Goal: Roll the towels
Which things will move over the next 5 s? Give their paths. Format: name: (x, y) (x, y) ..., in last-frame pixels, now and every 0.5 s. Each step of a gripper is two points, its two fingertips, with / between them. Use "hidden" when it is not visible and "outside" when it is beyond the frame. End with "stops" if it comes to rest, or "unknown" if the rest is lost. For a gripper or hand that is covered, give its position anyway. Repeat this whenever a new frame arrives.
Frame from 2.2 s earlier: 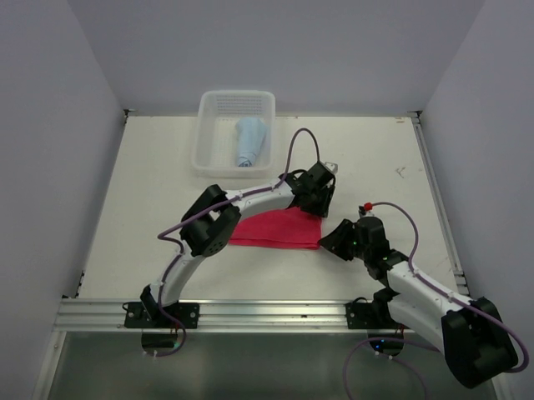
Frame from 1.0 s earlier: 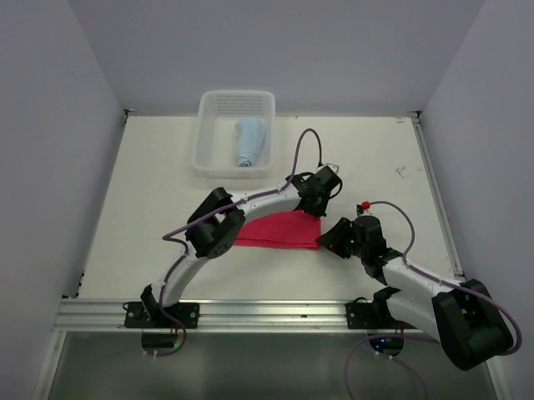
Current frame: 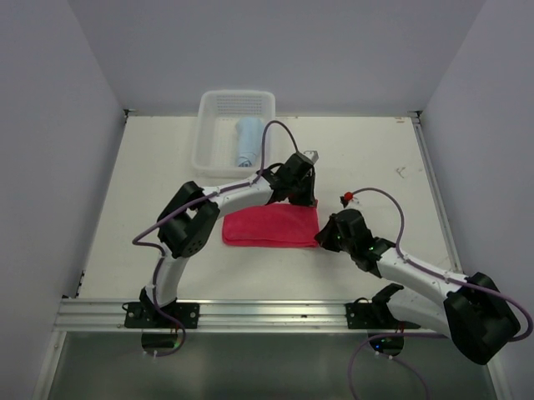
robot's left gripper: (314, 204)/(314, 204) (311, 202)/(311, 202) (305, 203)/(305, 203) (303, 202)/(303, 202) (299, 204)/(299, 204) (297, 204)/(297, 204) (296, 203)/(296, 203) stops
robot's right gripper: (317, 237)/(317, 237) (314, 234)/(314, 234) (308, 233)/(309, 233) (306, 235)/(306, 235) (301, 236)/(305, 236) (299, 229)/(309, 231) (301, 228)/(311, 231) (296, 231)/(308, 235) (302, 221)/(312, 224) (297, 226)/(307, 230) (297, 231)/(299, 232)

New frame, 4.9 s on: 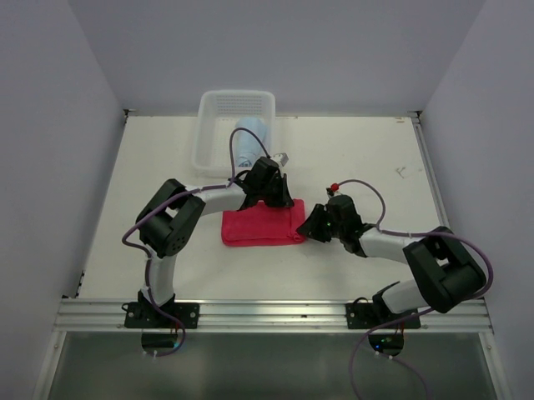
red towel: (264, 223) (269, 226) (276, 228) (280, 229) (281, 230) (281, 230) (280, 228) stops
robot's left gripper: (292, 204)/(292, 204) (290, 204)/(294, 204) (290, 198)/(295, 198) (301, 201)/(308, 201) (308, 207)/(315, 207) (309, 209)/(316, 209) (310, 209)/(318, 209) (312, 209)/(318, 210) (315, 210)/(315, 210) (313, 209)/(313, 209) (308, 208)/(308, 208)
robot's right gripper: (297, 231)/(301, 232) (304, 231)/(304, 231) (316, 232)/(317, 232) (321, 230)/(321, 230) (322, 230)/(322, 230) (321, 230)/(321, 230) (319, 230)/(320, 230) (318, 229)/(318, 229) (319, 228)/(319, 228) (318, 229)/(318, 229) (312, 229)/(312, 228)

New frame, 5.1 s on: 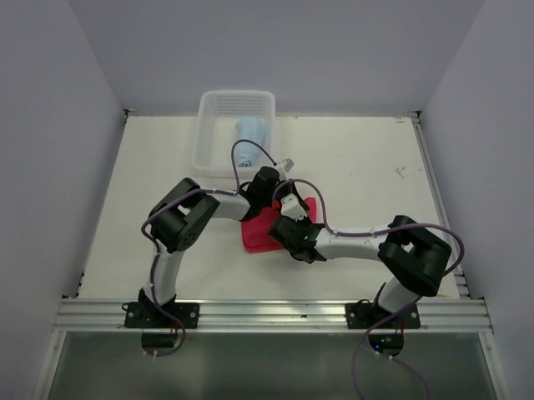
red towel: (278, 226) (276, 226) (275, 226) (274, 226) (273, 227) (273, 228) (272, 229) (269, 232) stops
robot's left gripper: (307, 208)/(308, 208) (303, 209)/(304, 208) (301, 209)/(301, 209) (300, 209)/(300, 209) (299, 210)/(299, 210) (296, 208)/(297, 208) (291, 203)/(295, 202) (291, 200)/(298, 200) (289, 210)/(296, 209) (283, 218)/(285, 218) (282, 220)/(282, 220)
robot's right gripper: (312, 229)/(312, 229) (307, 230)/(310, 229) (300, 229)/(316, 224) (307, 224)/(316, 225) (299, 231)/(308, 232) (302, 231)/(302, 231) (303, 233)/(304, 233) (299, 237)/(299, 236) (297, 237)/(297, 237) (294, 238)/(295, 238) (288, 240)/(298, 235)

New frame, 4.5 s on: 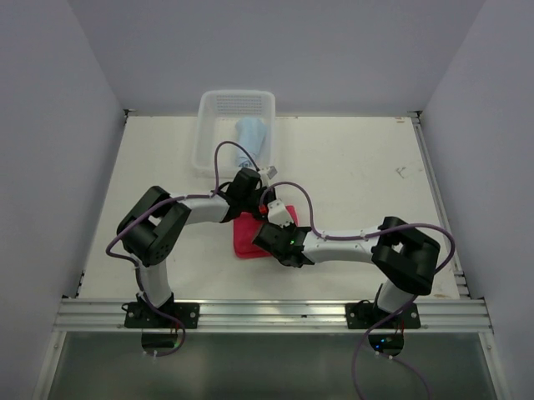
robot's left gripper: (283, 219)/(284, 219) (282, 221)/(282, 221) (282, 221)/(282, 221) (280, 221)/(280, 221) (268, 203)/(275, 203) (269, 207)/(276, 207) (273, 214)/(279, 213) (273, 220)/(273, 220) (270, 221)/(270, 221) (267, 222)/(267, 222) (265, 221)/(265, 221)
robot's right gripper: (293, 238)/(294, 238) (286, 240)/(299, 234) (292, 234)/(305, 234) (289, 238)/(292, 238) (294, 236)/(295, 236) (285, 238)/(287, 237) (283, 237)/(285, 236) (280, 238)/(285, 236) (285, 229)/(296, 227) (276, 239)/(288, 238) (277, 239)/(281, 239)

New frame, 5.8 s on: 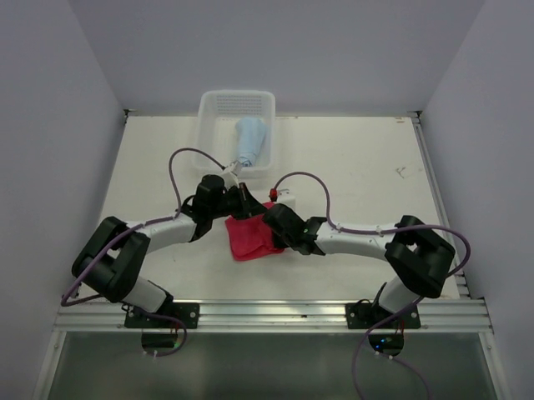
red towel: (255, 233) (253, 233) (251, 234) (249, 235) (247, 235) (246, 236) (245, 238) (245, 238) (243, 238) (240, 239) (239, 239)
robot's left gripper: (267, 210)/(267, 210) (274, 221)/(274, 221) (269, 224)/(269, 224) (266, 225)/(266, 225) (264, 225)/(264, 225) (260, 210)/(260, 210) (261, 203)/(261, 203) (256, 212)/(256, 212) (258, 225)/(258, 225) (253, 227)/(253, 227) (251, 227)/(251, 227)
robot's right gripper: (274, 238)/(279, 237) (274, 238)/(278, 237) (268, 238)/(281, 235) (271, 233)/(286, 234) (268, 241)/(270, 242) (269, 239)/(270, 239) (267, 241)/(268, 241) (269, 245)/(269, 244) (263, 244)/(265, 243) (259, 244)/(268, 241) (253, 240)/(266, 241)

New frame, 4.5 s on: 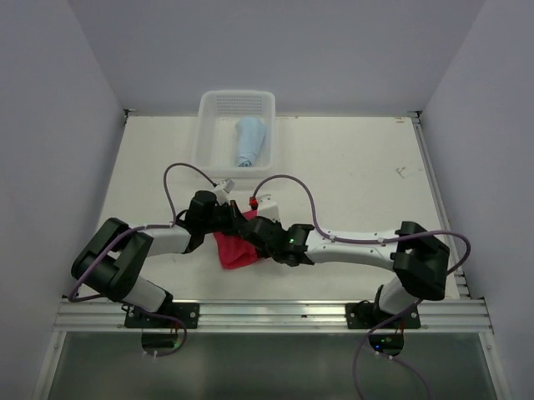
robot's left gripper: (253, 227)/(253, 227) (251, 227)/(251, 227) (250, 227)/(250, 227) (251, 227)/(251, 227) (250, 215)/(250, 215) (251, 211)/(251, 211) (254, 224)/(254, 224) (251, 228)/(251, 228) (249, 229)/(249, 229) stops
robot's right gripper: (259, 243)/(269, 240) (252, 241)/(264, 242) (253, 245)/(265, 246) (255, 247)/(257, 247) (256, 244)/(258, 243) (256, 245)/(257, 244) (254, 246)/(255, 245) (251, 249)/(258, 244) (251, 244)/(269, 238) (245, 247)/(261, 245) (251, 250)/(258, 250)

